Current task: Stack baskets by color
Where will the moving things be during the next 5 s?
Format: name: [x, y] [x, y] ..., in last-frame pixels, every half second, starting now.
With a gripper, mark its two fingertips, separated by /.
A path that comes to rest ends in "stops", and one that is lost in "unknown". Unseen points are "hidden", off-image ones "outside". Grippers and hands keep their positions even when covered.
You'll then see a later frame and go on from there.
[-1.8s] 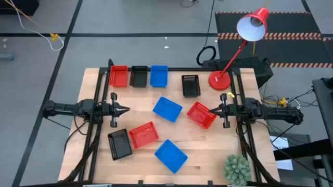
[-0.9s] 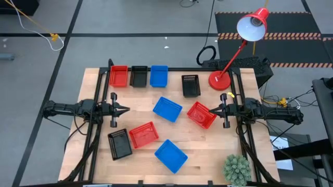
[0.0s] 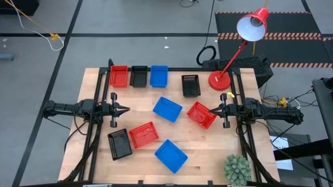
robot's left gripper: [130, 109]/[130, 110] [130, 109]/[130, 110] [130, 109]/[130, 110] [130, 109]/[130, 110] [130, 109]/[130, 110] [130, 109]/[130, 110] [130, 109]/[130, 110] [130, 109]/[130, 110] [130, 109]/[130, 110] [130, 109]/[130, 110] [124, 100]/[124, 101]
robot's right gripper: [208, 112]/[208, 112] [208, 112]/[208, 112] [208, 112]/[208, 112] [208, 112]/[208, 112] [208, 111]/[208, 111] [208, 111]/[208, 111] [211, 108]/[211, 108] [219, 99]/[219, 99] [222, 89]/[222, 89] [219, 87]/[219, 87] [217, 87]/[217, 87]

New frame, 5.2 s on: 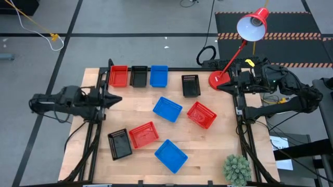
red perforated basket: [202, 115] [202, 115] [202, 115] [202, 115] [202, 115] [201, 114] [200, 113] [194, 107] [183, 92] [177, 92] [178, 93]
robot's left gripper: [123, 98]/[123, 99] [124, 92]/[124, 93] [134, 103]/[134, 104] [145, 115]/[145, 116] [146, 115]/[146, 116] [146, 115]/[146, 116] [146, 115]/[146, 116] [151, 112]/[151, 114] [169, 103]/[169, 112] [175, 104]/[175, 112] [173, 102]/[172, 108]
robot's right gripper: [217, 87]/[217, 87] [217, 88]/[217, 88] [210, 99]/[210, 99] [209, 118]/[209, 115] [207, 127]/[206, 124] [209, 127]/[208, 124] [207, 124]/[206, 122] [194, 116]/[194, 116] [181, 103]/[181, 103] [177, 105]/[177, 104] [176, 107]/[176, 107]

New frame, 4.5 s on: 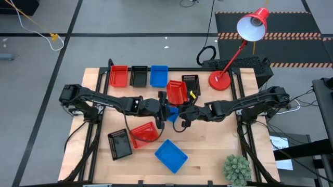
red perforated basket: [177, 92] [178, 93] [179, 94] [174, 93] [161, 87] [149, 82] [137, 77] [125, 74] [121, 73] stops
robot's left gripper: [175, 104]/[175, 112] [173, 102]/[172, 108] [174, 106]/[172, 111] [172, 108]/[172, 108] [171, 104]/[171, 105] [148, 95]/[148, 95] [128, 89]/[128, 89] [117, 85]/[117, 86] [111, 81]/[111, 81] stops
robot's right gripper: [177, 105]/[177, 104] [176, 107]/[176, 107] [175, 109]/[175, 109] [174, 112]/[174, 108] [179, 113]/[180, 103] [193, 109]/[195, 99] [200, 104]/[203, 95] stops

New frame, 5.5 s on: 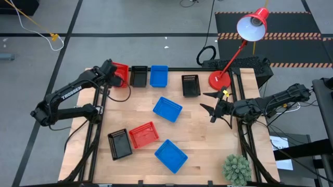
robot's left gripper: [112, 76]/[111, 81] [117, 79]/[117, 82] [117, 81]/[116, 86] [116, 82]/[116, 83] [117, 82]/[117, 82] [117, 83]/[117, 83] [116, 81]/[116, 84] [117, 82]/[117, 86] [119, 90]/[119, 91] [116, 87]/[116, 87] [118, 86]/[118, 86]

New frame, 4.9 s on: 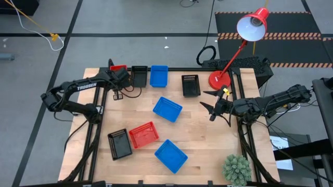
black perforated basket: [191, 86] [191, 86] [191, 86] [191, 86] [191, 86] [191, 86] [191, 87] [191, 86] [184, 88] stops
robot's left gripper: [119, 86]/[119, 86] [118, 85]/[118, 85] [126, 84]/[127, 85] [134, 88]/[135, 89] [136, 87]/[137, 90] [138, 87]/[139, 90] [138, 86]/[139, 90] [143, 85]/[144, 88] [157, 90]/[158, 97] [172, 92]/[172, 102] [178, 94]/[178, 104]
robot's right gripper: [200, 102]/[204, 92] [200, 100]/[203, 90] [190, 97]/[192, 90] [189, 100]/[190, 93] [196, 97]/[196, 92] [196, 96]/[196, 93] [197, 98]/[196, 96] [191, 97]/[191, 97] [184, 101]/[184, 101] [184, 100]/[184, 100] [182, 98]/[182, 98]

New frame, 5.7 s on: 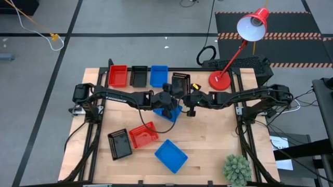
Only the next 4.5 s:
black perforated basket: [181, 86] [181, 87] [182, 86] [182, 85] [181, 86] [178, 85] [165, 81] [147, 75] [142, 74] [140, 73]
robot's left gripper: [176, 94]/[176, 101] [177, 97]/[176, 101] [178, 99]/[176, 105] [177, 97]/[176, 101] [177, 97]/[176, 97] [175, 97]/[175, 97] [161, 91]/[161, 91] [144, 87]/[144, 87] [139, 85]/[139, 85] [137, 84]/[137, 84]
robot's right gripper: [182, 98]/[182, 98] [182, 98]/[182, 98] [182, 98]/[182, 98] [181, 98]/[181, 98] [181, 99]/[181, 98] [180, 106]/[181, 98] [192, 104]/[193, 96] [194, 104]/[195, 96] [194, 105]/[195, 98] [194, 103]/[194, 99]

